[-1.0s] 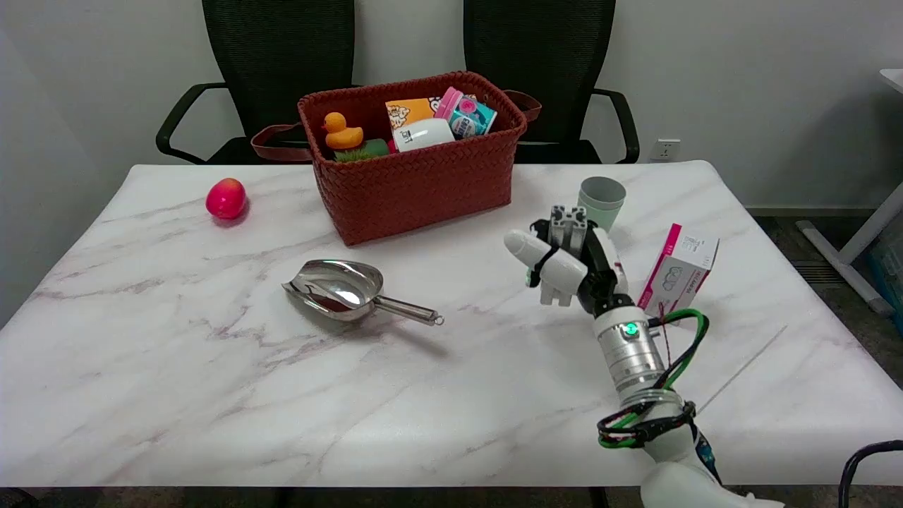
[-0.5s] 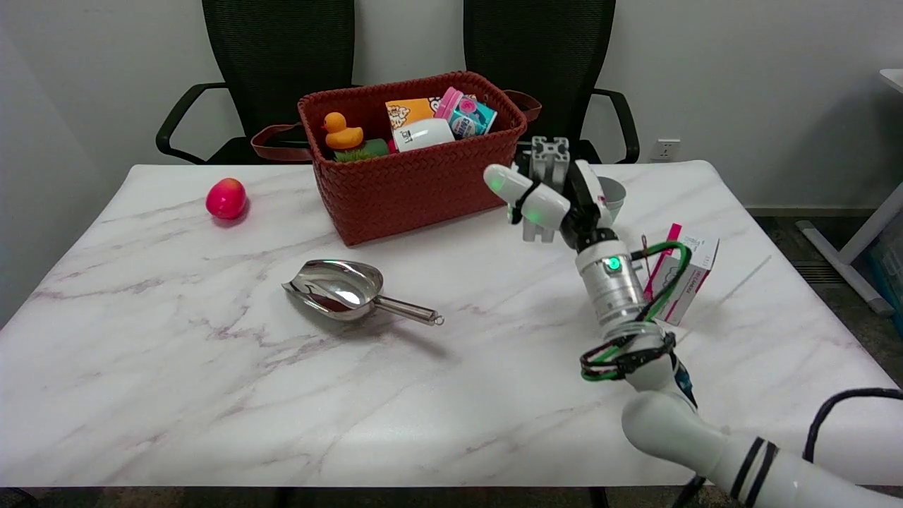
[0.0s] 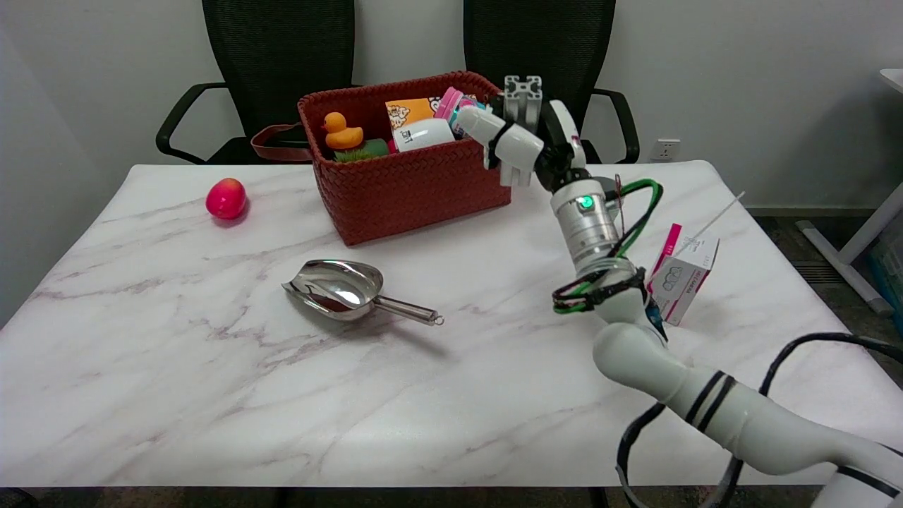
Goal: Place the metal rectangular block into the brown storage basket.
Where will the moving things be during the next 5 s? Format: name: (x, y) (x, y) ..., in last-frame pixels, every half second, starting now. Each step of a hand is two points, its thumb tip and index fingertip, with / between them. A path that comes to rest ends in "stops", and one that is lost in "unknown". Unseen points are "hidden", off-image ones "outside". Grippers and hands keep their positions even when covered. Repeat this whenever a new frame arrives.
metal rectangular block: (519, 131) (484, 82) (444, 63) (403, 45) (373, 52) (346, 65) (358, 86) (370, 111) (363, 110) (361, 113) (358, 119)
white five-fingered robot hand: (466, 116)/(497, 103) (430, 66)/(460, 58) (389, 50)/(419, 40) (348, 34)/(378, 22) (326, 56)/(349, 34) (308, 87)/(323, 54) (325, 111)/(339, 75) (337, 130)/(354, 95) (329, 126)/(349, 93) (323, 126)/(344, 90) (317, 135)/(351, 58)

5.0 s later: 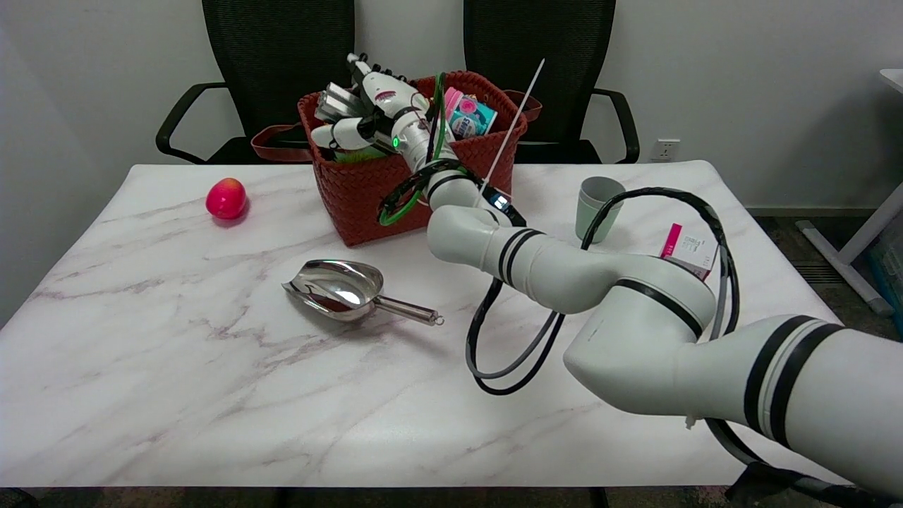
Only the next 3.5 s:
metal rectangular block: (358, 119) (361, 116) (357, 126) (352, 137) (348, 146) (345, 149) stops
white five-fingered robot hand: (317, 135)/(351, 58) (320, 113)/(354, 49) (307, 123)/(343, 56) (294, 134)/(332, 63) (290, 135)/(332, 65) (320, 97)/(375, 41) (351, 59)/(418, 18) (375, 28)/(453, 0)

